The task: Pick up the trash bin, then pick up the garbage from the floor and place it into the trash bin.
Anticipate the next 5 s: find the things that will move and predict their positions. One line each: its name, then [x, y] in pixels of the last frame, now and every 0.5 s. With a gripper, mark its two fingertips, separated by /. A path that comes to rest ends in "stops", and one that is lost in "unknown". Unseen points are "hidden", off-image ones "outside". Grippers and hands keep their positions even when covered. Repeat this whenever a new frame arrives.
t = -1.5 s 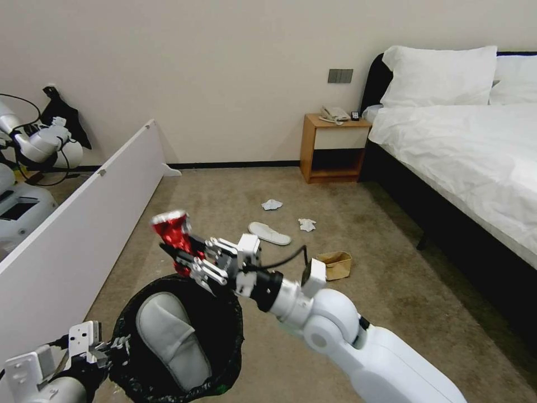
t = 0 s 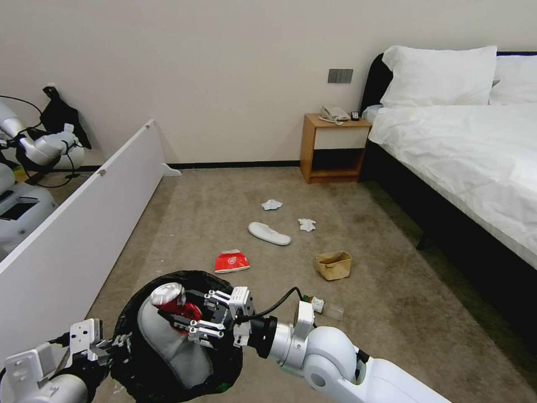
trash bin with black liner: [177, 338] [177, 338] [176, 338] [174, 335] [170, 335] [171, 334] [161, 330] [149, 326] [139, 322] stops
crushed red can: [177, 308] [191, 327] [204, 346] [204, 345] [198, 346] [199, 344] [191, 340] [181, 335] [172, 331] stops
plastic bottle with green cap: [322, 307] hidden hidden [322, 307] [322, 307] [322, 307] [323, 312] [325, 317] [326, 324] [329, 337] [331, 350]
brown paper bag: [334, 265] [334, 265] [334, 265] [334, 265] [334, 265] [334, 265] [335, 269] [336, 273] [338, 278] [340, 287] [342, 296]
folded white slipper: [174, 341] [173, 341] [172, 341] [169, 338] [164, 337] [163, 336] [154, 333] [142, 329] [133, 326] stops
robot's left gripper: [130, 331]/[132, 331] [129, 331]/[131, 331] [129, 332]/[131, 331] [126, 327]/[128, 326] [119, 328]/[121, 328] [123, 325]/[125, 324] [116, 324]/[117, 324] [94, 323]/[96, 322] stops
robot's right gripper: [178, 297]/[165, 317] [187, 286]/[160, 329] [196, 272]/[167, 314] [303, 213]/[272, 226] [406, 276]/[366, 278] [426, 324]/[381, 326] [429, 323]/[384, 326] [424, 320]/[381, 324] [423, 314]/[380, 318] stops

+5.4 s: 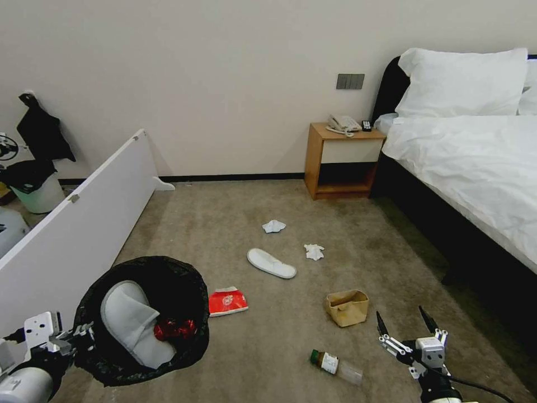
plastic bottle with green cap: [336, 367] [338, 389] [341, 395] [341, 395] [341, 395] [341, 395] [341, 395] [341, 395] [341, 394] [339, 389] [338, 374]
brown paper bag: [347, 308] [351, 323] [354, 329] stops
robot's right gripper: [421, 312]/[378, 316] [419, 311]/[377, 315] [406, 319]/[369, 327] [390, 330]/[359, 345] [370, 345]/[343, 365] [341, 362]/[317, 385] [355, 379]/[332, 402] [352, 382]/outside [353, 380]/[332, 402] [344, 386]/[333, 397] [341, 387]/[335, 393]

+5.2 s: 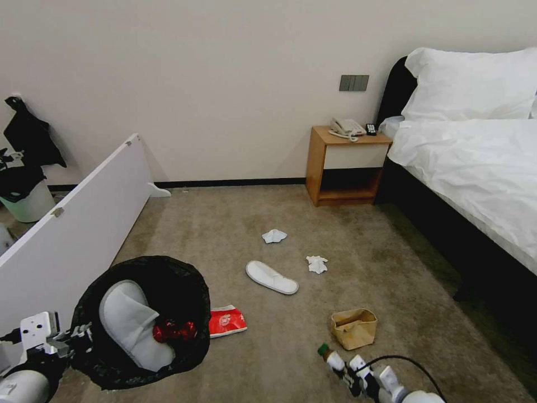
trash bin with black liner: [140, 322] [160, 322] [170, 327] [168, 336] [171, 340] [172, 339] [172, 339] [172, 338] [174, 337] [172, 330] [150, 315]
crushed red can: [175, 331] [194, 332] [203, 338] [201, 348] [204, 353] [205, 353] [205, 352] [205, 352] [204, 346] [200, 334] [180, 319]
plastic bottle with green cap: [339, 367] [350, 293] [347, 236] [300, 224] [226, 239] [173, 264] [181, 279] [195, 312] [181, 343] [169, 359] [148, 343]
folded white slipper: [135, 326] [156, 326] [165, 331] [163, 341] [166, 345] [167, 344] [167, 345] [167, 345] [165, 339] [160, 327] [138, 311]
robot's left gripper: [88, 321]/[89, 320] [112, 317]/[114, 317] [124, 325]/[126, 324] [118, 336]/[120, 335] [123, 337]/[125, 336] [125, 335]/[127, 335] [125, 337]/[126, 336] [125, 337]/[126, 336] [128, 337]/[130, 336] [126, 329]/[127, 328] [101, 312]/[103, 311]
robot's right gripper: [342, 370]/[337, 376] [342, 288]/[335, 292] [354, 229]/[346, 235] [292, 226]/[286, 236] [228, 235]/[222, 249] [175, 261]/[169, 278] [177, 282]/[171, 296] [195, 278]/[181, 307] [199, 274]/[177, 322] [246, 220]/[220, 250] [374, 230]/[341, 237]

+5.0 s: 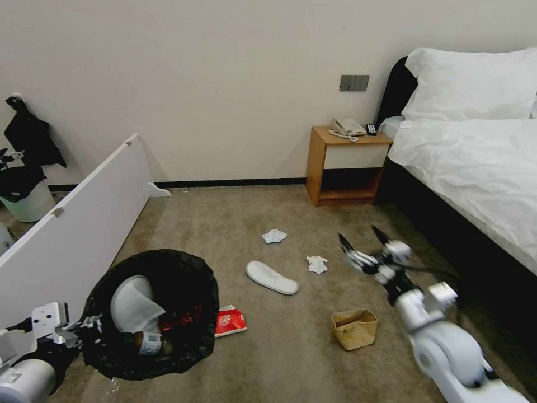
trash bin with black liner: [150, 315] [115, 315] [100, 321] [108, 321] [114, 322] [115, 322] stops
crushed red can: [180, 319] [146, 320] [134, 325] [142, 325] [148, 325] stops
plastic bottle with green cap: [148, 343] [112, 345] [101, 352] [110, 352] [116, 352] [117, 352] [118, 353] stops
brown paper bag: [354, 329] [354, 329] [354, 329] [354, 329] [354, 331] [356, 338] [360, 351] [364, 364] [367, 373] [368, 377] [368, 377]
folded white slipper: [138, 311] [101, 313] [87, 321] [96, 321] [101, 320] [103, 321] [104, 322] stops
robot's left gripper: [101, 312]/[103, 311] [65, 316]/[66, 315] [47, 326]/[49, 326] [59, 327]/[61, 326] [63, 326]/[64, 325] [64, 326]/[66, 325] [65, 327]/[66, 326] [66, 327]/[68, 326] [66, 328]/[68, 327] [65, 330]/[66, 330] [63, 331]/[64, 330]
robot's right gripper: [374, 230]/[341, 237] [410, 282]/[371, 284] [420, 318]/[378, 321] [404, 327]/[365, 331] [398, 332]/[359, 336] [400, 330]/[362, 334] [399, 331]/[361, 335] [399, 331]/[361, 336] [398, 332]/[361, 336] [395, 348]/[359, 345] [396, 361]/[361, 360]

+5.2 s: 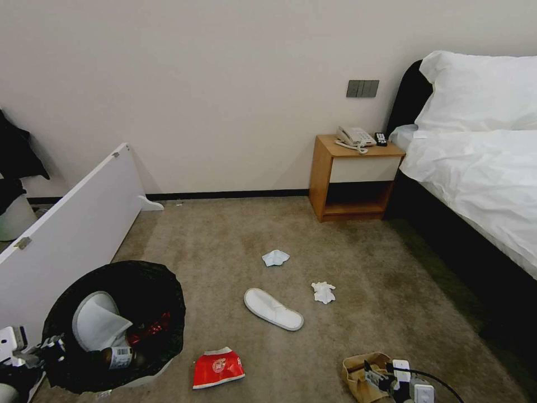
trash bin with black liner: [114, 327] [112, 327] [112, 327] [112, 327] [113, 327] [121, 327] [134, 328] [145, 331] [157, 329] [156, 338] [157, 338]
crushed red can: [149, 328] [147, 329] [148, 328] [148, 328] [149, 328] [155, 327] [166, 332] [174, 336] [185, 335] [180, 345] [181, 346]
plastic bottle with green cap: [117, 358] [114, 359] [116, 359] [116, 359] [117, 359] [123, 357] [133, 359] [140, 362] [153, 359] [149, 368] [149, 368]
brown paper bag: [368, 377] [368, 377] [368, 377] [369, 379] [366, 375] [370, 364] [388, 306] [343, 255] [275, 225] [190, 257] [179, 305]
folded white slipper: [102, 326] [99, 327] [100, 327] [100, 327] [102, 327] [108, 325] [121, 327] [132, 329] [145, 326] [143, 335] [145, 335]
robot's left gripper: [62, 333]/[64, 332] [59, 334]/[61, 333] [60, 334]/[62, 333] [60, 334]/[62, 333] [61, 334]/[63, 333] [69, 332]/[70, 331] [84, 331]/[86, 331] [98, 330]/[99, 329] [110, 328]/[111, 327] [109, 334]/[110, 334] [109, 335]/[111, 335]
robot's right gripper: [400, 367]/[366, 364] [403, 370]/[370, 365] [400, 368]/[369, 363] [391, 374]/[374, 371] [382, 373]/[382, 373] [388, 360]/[388, 360] [406, 298]/[406, 298] [377, 232]/[377, 232] [290, 202]/[290, 202] [204, 221]/[204, 221] [183, 267]/[183, 268]

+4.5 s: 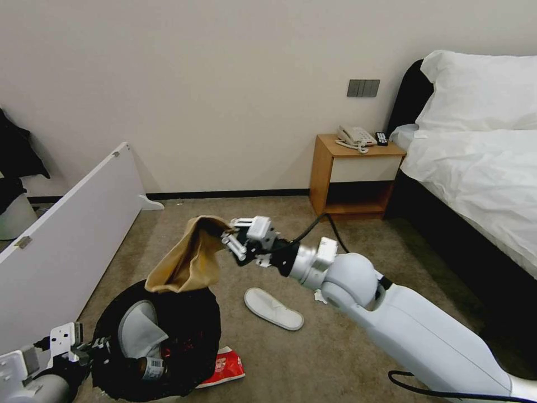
trash bin with black liner: [156, 338] [157, 338] [165, 342] [172, 347] [172, 347] [173, 344] [168, 343] [151, 338] [120, 334] [89, 332] [89, 329]
crushed red can: [180, 345] [181, 346] hidden hidden hidden hidden hidden [185, 343] [157, 335] [133, 330] [133, 327]
plastic bottle with green cap: [149, 368] [149, 368] hidden [164, 380] [164, 379] hidden hidden hidden hidden hidden hidden
brown paper bag: [190, 257] [179, 305] [178, 329] [175, 340] [183, 338] [180, 361] [173, 367] [157, 360] [128, 354] [101, 351] [101, 348]
folded white slipper: [143, 335] [145, 335] [153, 338] [160, 344] [161, 344] [161, 342] [156, 340] [138, 335] [107, 330] [77, 329] [77, 327]
robot's left gripper: [109, 334]/[110, 334] [109, 335]/[111, 335] [114, 338]/[116, 337] [125, 344]/[126, 343] [125, 344]/[127, 344] [126, 344]/[127, 343] [124, 342]/[126, 341] [107, 339]/[109, 338] [69, 336]/[71, 336] [34, 339]/[36, 338] [34, 336]/[36, 335]
robot's right gripper: [204, 221]/[204, 221] [183, 267]/[183, 268] [179, 294]/[179, 294] [170, 303]/[170, 303] [177, 302]/[176, 315] [180, 291]/[174, 333] [192, 282]/[185, 338] [234, 229]/[217, 278] [289, 214]/[261, 235] [274, 240]/[246, 254] [252, 283]/[226, 303]

